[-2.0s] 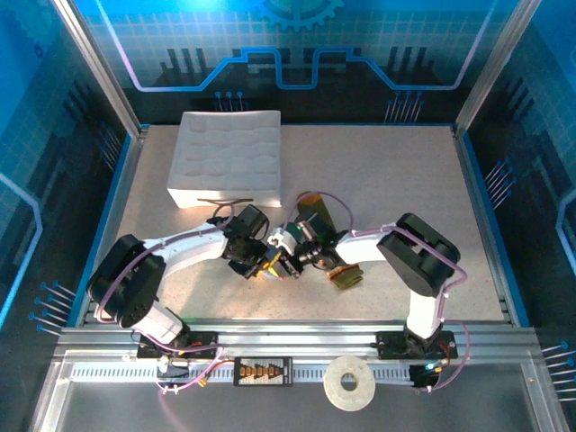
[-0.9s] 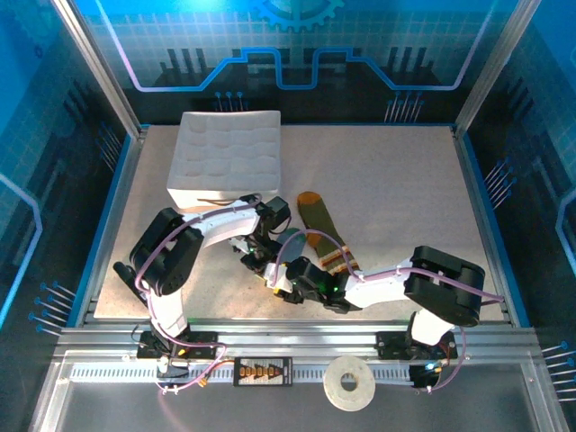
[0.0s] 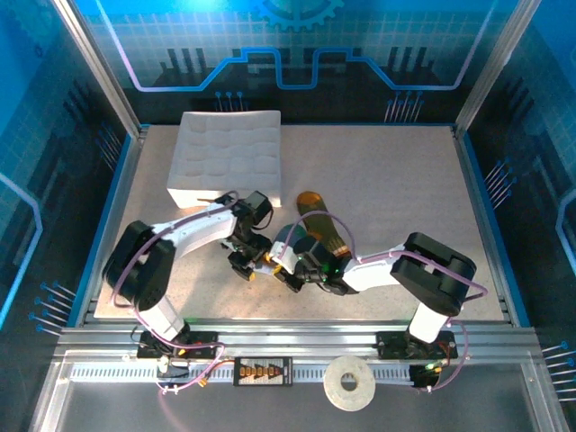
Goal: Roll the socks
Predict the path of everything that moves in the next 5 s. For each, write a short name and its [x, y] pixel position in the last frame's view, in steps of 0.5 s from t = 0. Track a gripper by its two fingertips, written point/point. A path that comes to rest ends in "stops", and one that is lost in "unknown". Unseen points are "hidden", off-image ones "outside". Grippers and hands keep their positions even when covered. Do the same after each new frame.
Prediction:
robot's left gripper: [253, 276]/[266, 261] [252, 269]/[265, 254] [262, 270]/[274, 256] [267, 267]/[269, 264] [266, 281]/[268, 279] [266, 281]/[268, 279] [265, 281]/[268, 279] [255, 282]/[267, 271] [240, 274]/[255, 257] [253, 276]/[262, 263] [261, 270]/[262, 268]
robot's right gripper: [277, 271]/[278, 270] [278, 266]/[279, 265] [279, 265]/[280, 264] [278, 267]/[279, 266] [281, 289]/[283, 277] [279, 288]/[283, 275] [275, 285]/[278, 273] [274, 278]/[275, 277] [269, 275]/[270, 274] [266, 272]/[267, 271] [271, 272]/[271, 271]

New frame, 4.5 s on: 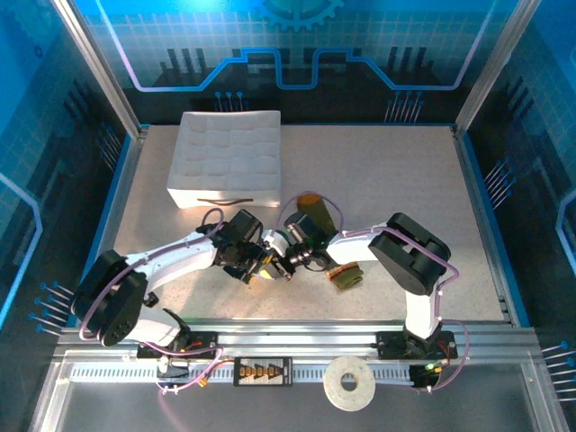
robot's left gripper: [253, 276]/[262, 263] [261, 270]/[263, 268] [265, 273]/[267, 271] [265, 273]/[267, 271] [263, 269]/[265, 267] [248, 268]/[263, 252] [243, 267]/[254, 254] [253, 264]/[264, 252] [261, 260]/[267, 254] stops
robot's right gripper: [266, 272]/[267, 271] [271, 272]/[272, 271] [280, 285]/[285, 268] [276, 278]/[279, 266] [274, 271]/[275, 267] [274, 267]/[275, 265] [272, 263]/[273, 262] [275, 261]/[276, 260] [278, 262]/[281, 257] [283, 273]/[290, 258] [273, 262]/[277, 252]

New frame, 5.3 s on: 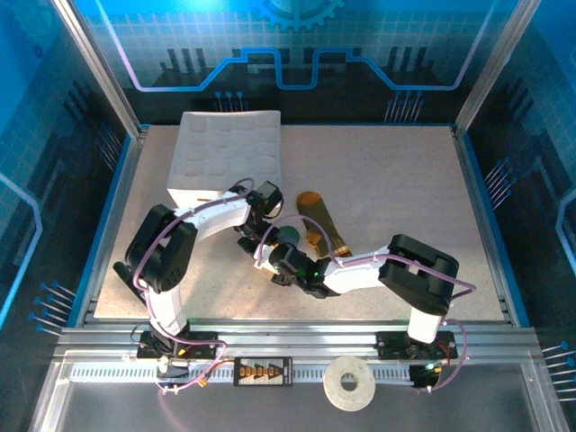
robot's left gripper: [263, 259]/[271, 252] [250, 257]/[265, 240] [252, 256]/[265, 241] [265, 253]/[277, 242] [273, 254]/[279, 250] [265, 267]/[270, 263] [266, 266]/[271, 262] [263, 266]/[273, 258] [255, 258]/[274, 238] [262, 261]/[277, 247] [275, 257]/[282, 252]
robot's right gripper: [276, 259]/[277, 257] [276, 258]/[277, 257] [279, 255]/[280, 254] [286, 253]/[287, 252] [288, 260]/[294, 253] [282, 281]/[290, 265] [274, 272]/[281, 259] [276, 265]/[277, 264] [284, 260]/[285, 259] [286, 257]/[287, 257] [291, 256]/[294, 255]

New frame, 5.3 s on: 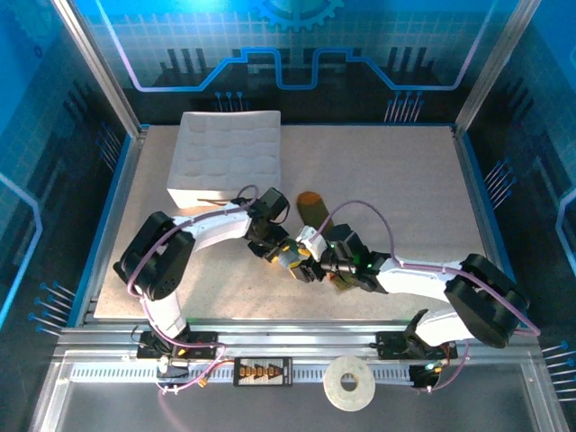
blue-grey sock with green toe: [290, 255] [284, 251] [280, 250] [277, 249] [278, 248] [279, 248] [276, 244] [258, 206] [257, 170] [263, 181] [263, 185]
robot's left gripper: [276, 258]/[282, 252] [277, 257]/[282, 252] [259, 263]/[276, 247] [253, 261]/[274, 239] [262, 259]/[282, 238] [267, 257]/[282, 244] [269, 254]/[273, 250] [252, 200]/[256, 195] [254, 164]/[260, 161] [263, 176]/[269, 174] [260, 179]/[266, 178]
robot's right gripper: [292, 265]/[300, 252] [284, 263]/[290, 250] [281, 256]/[282, 255] [279, 252]/[280, 251] [279, 250]/[280, 249] [280, 251]/[281, 250] [285, 254]/[295, 245] [303, 221]/[316, 212] [319, 205]/[335, 195] [327, 209]/[344, 198] [329, 213]/[345, 203]

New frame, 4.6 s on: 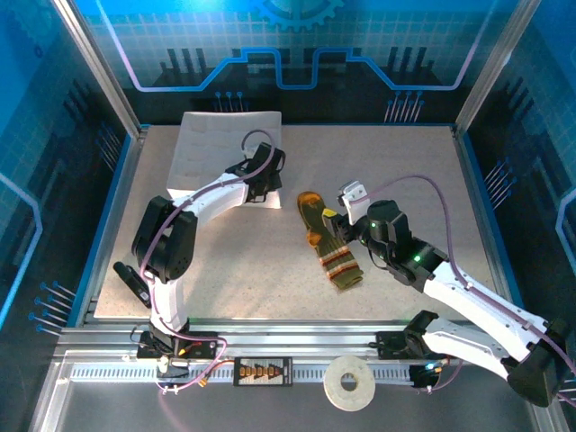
olive sock with orange stripes: [328, 240] [328, 240] [328, 240] [328, 240] [314, 238] [292, 235] [288, 236] [288, 235] [288, 233] stops
robot's left gripper: [261, 179]/[267, 178] [258, 182]/[268, 179] [251, 181]/[273, 172] [275, 192]/[288, 183] [280, 248]/[294, 239] [257, 246]/[269, 235] [243, 266]/[254, 253] [237, 273]/[248, 260] [237, 273]/[248, 260] [240, 273]/[250, 260] [259, 271]/[265, 262]
robot's right gripper: [328, 210]/[344, 199] [328, 213]/[344, 203] [328, 213]/[344, 202] [344, 226]/[354, 223] [337, 256]/[348, 255] [289, 258]/[301, 259] [296, 297]/[301, 271] [270, 284]/[270, 268] [275, 275]/[275, 274] stops

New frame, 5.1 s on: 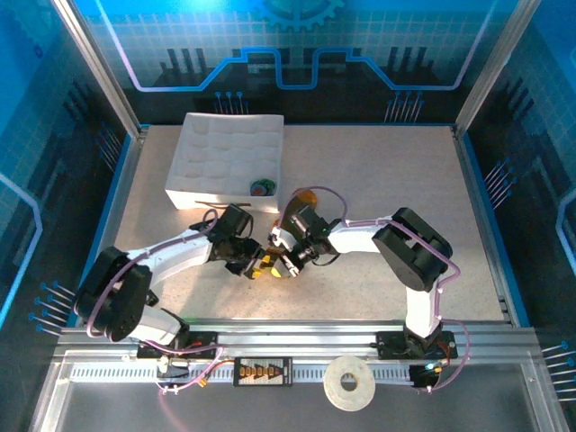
robot's left gripper: [261, 271]/[267, 262] [266, 264]/[271, 257] [265, 268]/[268, 262] [260, 268]/[263, 263] [260, 267]/[263, 263] [257, 265]/[262, 260] [244, 260]/[252, 250] [252, 273]/[261, 262] [257, 273]/[263, 263] [260, 272]/[260, 271] [258, 273]/[259, 272]
robot's right gripper: [276, 272]/[276, 272] [276, 272]/[276, 272] [275, 271]/[279, 266] [286, 291]/[286, 274] [279, 277]/[278, 268] [277, 268]/[277, 268] [272, 269]/[272, 269] [272, 269]/[272, 269] [273, 269]/[273, 269] [280, 285]/[283, 273] [277, 286]/[278, 270]

